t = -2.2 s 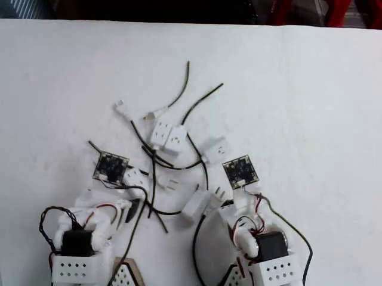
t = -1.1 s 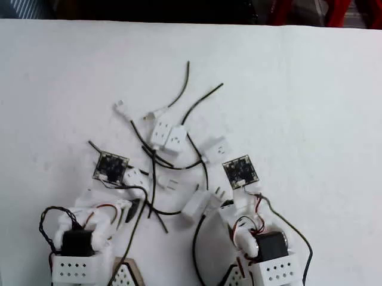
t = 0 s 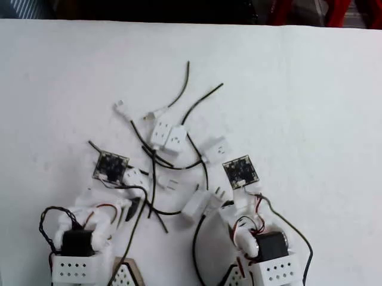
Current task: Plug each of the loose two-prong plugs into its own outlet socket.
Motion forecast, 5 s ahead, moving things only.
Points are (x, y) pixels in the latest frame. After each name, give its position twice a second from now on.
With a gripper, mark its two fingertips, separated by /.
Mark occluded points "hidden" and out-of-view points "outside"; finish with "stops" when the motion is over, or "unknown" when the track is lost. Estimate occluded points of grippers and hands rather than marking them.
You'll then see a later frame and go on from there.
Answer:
white two-prong plug with black cord: (150, 175) (150, 175) (150, 175) (150, 175) (150, 175) (148, 175) (155, 171) (198, 157) (246, 152) hidden (230, 170)
white outlet socket with black cord: (159, 145) (159, 145) (159, 145) (159, 145) (159, 145) (158, 145) (163, 139) (179, 122) (192, 108) stops
left gripper: (124, 193)/(129, 195) (118, 184)/(124, 185) (112, 184)/(117, 185) (101, 183)/(106, 184) (88, 184)/(93, 184) stops
right gripper: (227, 199)/(223, 203) (251, 180)/(246, 183) (243, 166)/(237, 169) (192, 168)/(184, 175) (144, 169)/(136, 182) (144, 170)/(139, 178) (154, 167)/(151, 172) (202, 157)/(198, 161) (252, 156)/(248, 159) (242, 165)/(237, 169) (235, 170)/(230, 173)

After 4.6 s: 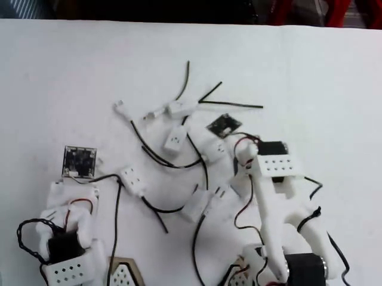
white two-prong plug with black cord: hidden (230, 170) (230, 170) (230, 170) (233, 170) (237, 175) (245, 174) (225, 180) (220, 183) stops
right gripper: (240, 166)/(235, 171) (234, 170)/(229, 174) (238, 168)/(232, 171) (241, 165)/(234, 169) (240, 163)/(232, 167) (244, 163)/(232, 163) (253, 165)/(246, 170) (239, 179)/(228, 185) (232, 185)/(221, 191) (229, 187)/(218, 192) (228, 188)/(218, 193)

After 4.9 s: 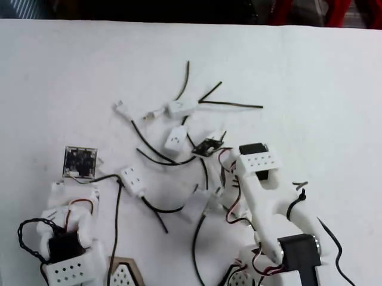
white two-prong plug with black cord: (221, 185) (220, 186) (218, 187) (214, 164) (210, 136) (169, 139) (156, 152) (182, 163) (206, 149) (216, 144) (216, 145)
left gripper: (88, 184)/(93, 184) (88, 184)/(93, 184) (88, 184)/(93, 184) (89, 176)/(94, 177) (90, 167)/(94, 167) (93, 133)/(96, 133) (115, 128)/(121, 132) (139, 145)/(157, 161) (117, 146)/(134, 150) (128, 159)/(147, 171) (129, 173)/(151, 179)
right gripper: (229, 187)/(218, 192) (226, 190)/(218, 195) (224, 193)/(218, 197) (219, 178)/(213, 182) (213, 158)/(208, 164) (174, 156)/(168, 161) (157, 164)/(148, 169) (169, 161)/(160, 165) (194, 151)/(180, 154) (205, 142)/(192, 144) (206, 144)/(192, 147)

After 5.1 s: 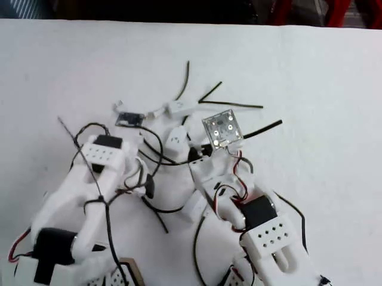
white two-prong plug with black cord: (216, 145) (216, 145) (216, 145) (216, 145) (216, 146) (216, 146) (215, 147) (201, 148) (166, 135) (137, 124) (138, 117)
white outlet socket with black cord: (140, 187) (134, 172) (128, 170) (122, 169) (121, 168) (123, 168) stops
left gripper: (130, 176)/(151, 181) (125, 162)/(136, 167) (125, 156)/(137, 161) (124, 151)/(138, 156) (120, 142)/(133, 147) (114, 133)/(124, 137) (107, 123)/(115, 126) (93, 128)/(111, 126) (79, 127)/(97, 121) (70, 131)/(87, 124) (72, 131)/(88, 125)
right gripper: (206, 145)/(192, 147) (206, 145)/(192, 147) (206, 145)/(192, 147) (206, 145)/(192, 147) (206, 145)/(192, 148) (206, 146)/(192, 149) (205, 147)/(192, 150) (189, 152)/(176, 156) (156, 146)/(146, 152) (136, 142)/(128, 147) (137, 136)/(128, 140)

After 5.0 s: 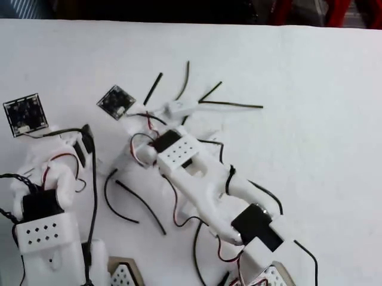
white two-prong plug with black cord: (138, 117) (138, 120) (139, 118) (139, 117) (139, 117) (143, 118) (166, 109) (217, 82) (269, 55) (291, 65) (278, 51)
white outlet socket with black cord: (125, 167) (125, 167) (125, 168) (126, 168) (127, 169) (127, 169) (142, 150) (182, 102) (221, 55) (251, 56) (242, 69)
right gripper: (137, 136)/(128, 140) (136, 139)/(127, 143) (138, 138)/(129, 142) (139, 137)/(130, 141) (139, 137)/(130, 141) (141, 137)/(132, 142) (161, 125)/(152, 129) (207, 92)/(199, 96) (254, 60)/(245, 63) (279, 63)/(271, 66) (274, 64)/(251, 68)

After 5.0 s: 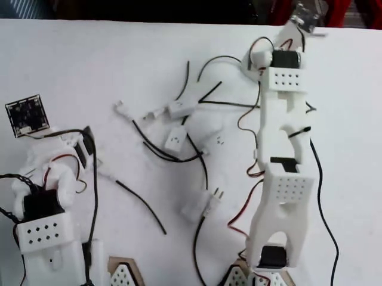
white two-prong plug with black cord: (278, 51) (271, 60) stops
white two-prong plug with black cord: (165, 105) (165, 105) (165, 105) (165, 105) hidden hidden hidden hidden hidden hidden (171, 151)
right gripper: (274, 64)/(251, 68) (224, 73)/(198, 80) (174, 98)/(147, 107) (170, 108)/(150, 113) (165, 110)/(154, 114) (166, 117)/(156, 120) (168, 128)/(159, 132) (172, 143)/(163, 147) (177, 158)/(168, 163) (180, 169)/(171, 173) (182, 169)/(173, 174)

